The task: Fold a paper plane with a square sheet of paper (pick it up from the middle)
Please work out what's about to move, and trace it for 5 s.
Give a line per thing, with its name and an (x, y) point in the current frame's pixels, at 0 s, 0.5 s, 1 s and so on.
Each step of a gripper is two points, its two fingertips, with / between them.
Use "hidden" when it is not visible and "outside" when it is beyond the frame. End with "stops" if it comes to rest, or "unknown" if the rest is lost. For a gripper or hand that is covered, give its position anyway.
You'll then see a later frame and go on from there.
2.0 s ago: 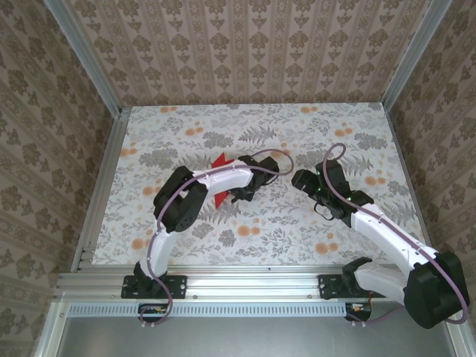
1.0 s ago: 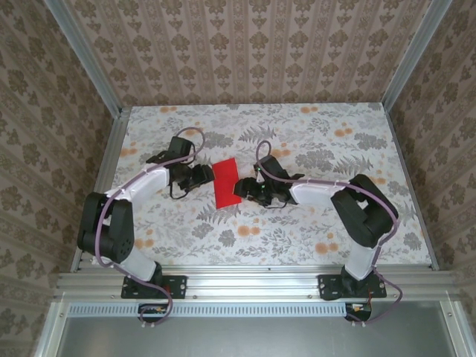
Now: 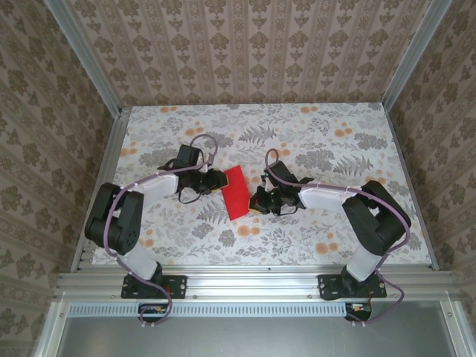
robot's left gripper: (222, 186)/(227, 183) (225, 193)/(229, 192) (226, 193)/(229, 192) (227, 192)/(229, 191) (227, 192)/(228, 191) (229, 192)/(230, 192) (229, 192)/(230, 192) (229, 192)/(230, 192) (229, 192)/(230, 192) (229, 192)/(230, 192) (222, 186)/(223, 185)
robot's right gripper: (250, 208)/(250, 208) (250, 209)/(253, 210) (253, 209)/(253, 209) (239, 196)/(239, 196) (233, 197)/(233, 197) (232, 199)/(232, 199) (234, 203)/(234, 203) (234, 202)/(234, 202) (233, 202)/(233, 202) (232, 202)/(233, 202) (228, 199)/(233, 202)

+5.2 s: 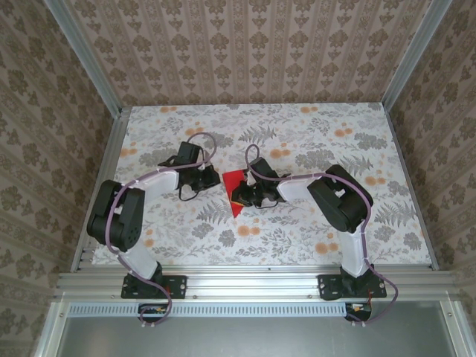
robot's left gripper: (217, 182)/(218, 182) (225, 191)/(226, 191) (230, 196)/(230, 196) stops
robot's right gripper: (232, 201)/(233, 201) (233, 201)/(233, 201) (233, 201)/(233, 201) (233, 201)/(233, 201) (233, 202)/(233, 202) (233, 207)/(233, 207) (232, 211)/(232, 211) (233, 212)/(233, 212) (231, 216)/(231, 216) (237, 199)/(238, 199) (240, 197)/(241, 198)

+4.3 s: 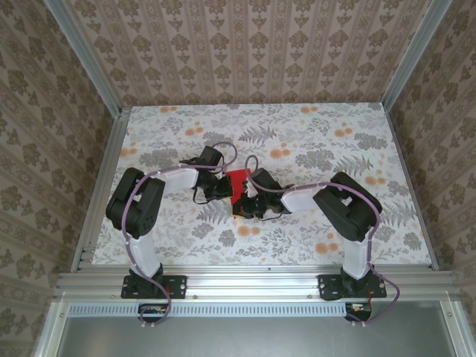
red paper sheet: (239, 190) (239, 190) (239, 190) (239, 190) (239, 190) (239, 190) (241, 188) (242, 187) (242, 187) (245, 186) (248, 185)
robot's left gripper: (229, 196)/(229, 196) (229, 196)/(230, 196) (230, 196)/(230, 196) (230, 196)/(230, 196) (230, 196)/(230, 196) (227, 195)/(231, 194) (237, 204)/(240, 203) (236, 210)/(237, 210) stops
robot's right gripper: (232, 213)/(232, 213) (242, 196)/(243, 197) (242, 200)/(243, 201) (245, 200)/(246, 201) (247, 193)/(249, 194) (249, 194)/(250, 195) (250, 193)/(251, 193) (251, 192)/(252, 193) (247, 193)/(248, 193) (248, 193)/(248, 193) (264, 181)/(264, 181)

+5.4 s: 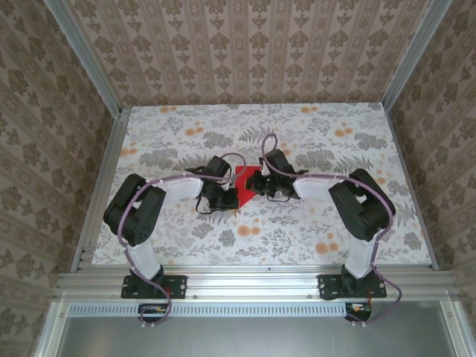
red paper sheet: (248, 185) (248, 185) (248, 185) (243, 185) (242, 185) (242, 185) (242, 185) (242, 184) (242, 186) (260, 189) (267, 191)
robot's left gripper: (236, 209)/(236, 209) (236, 208)/(236, 208) (236, 209)/(236, 208) (236, 209)/(236, 209) (234, 215)/(234, 215) (231, 199)/(236, 198) (232, 196)/(236, 195) (230, 195)/(233, 194) (228, 195)/(233, 193) (238, 199)/(249, 199) (252, 198)/(261, 202)
robot's right gripper: (246, 186)/(246, 186) (257, 189)/(257, 189) (250, 191)/(250, 191) (245, 195)/(245, 195) (245, 195)/(245, 195) (245, 188)/(250, 191) (258, 183)/(268, 189) (250, 184)/(255, 188) (249, 188)/(249, 188) (264, 193)/(265, 193) (271, 198)/(271, 198)

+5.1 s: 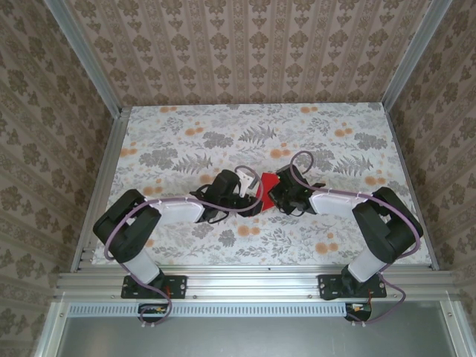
robot's right gripper: (271, 198)/(271, 198) (270, 195)/(270, 195) (267, 191)/(269, 194) (271, 185)/(278, 193) (265, 193)/(270, 196) (260, 188)/(266, 192) stops

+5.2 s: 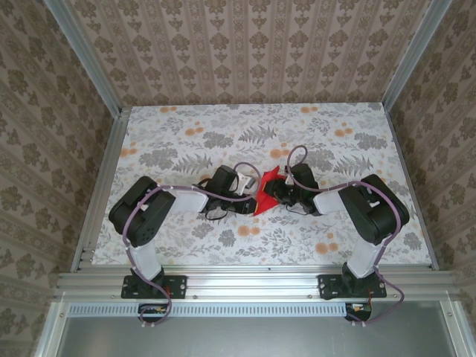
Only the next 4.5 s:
red paper sheet: (269, 192) (271, 191) (272, 191) (272, 191) (273, 191) (276, 191) (279, 192) stops
robot's left gripper: (255, 208)/(256, 208) (257, 209)/(260, 210) (257, 207)/(260, 208) (260, 206)/(261, 206) (262, 208)/(262, 208) (263, 209)/(263, 209) (263, 209)/(264, 209) (266, 201)/(271, 201) (266, 202)/(273, 204) (261, 205)/(271, 208)
robot's right gripper: (264, 189)/(269, 192) (266, 189)/(271, 192) (266, 189)/(271, 192) (266, 188)/(271, 192) (268, 188)/(273, 192) (271, 192)/(278, 198) (285, 198)/(290, 202) (282, 197)/(287, 201) stops

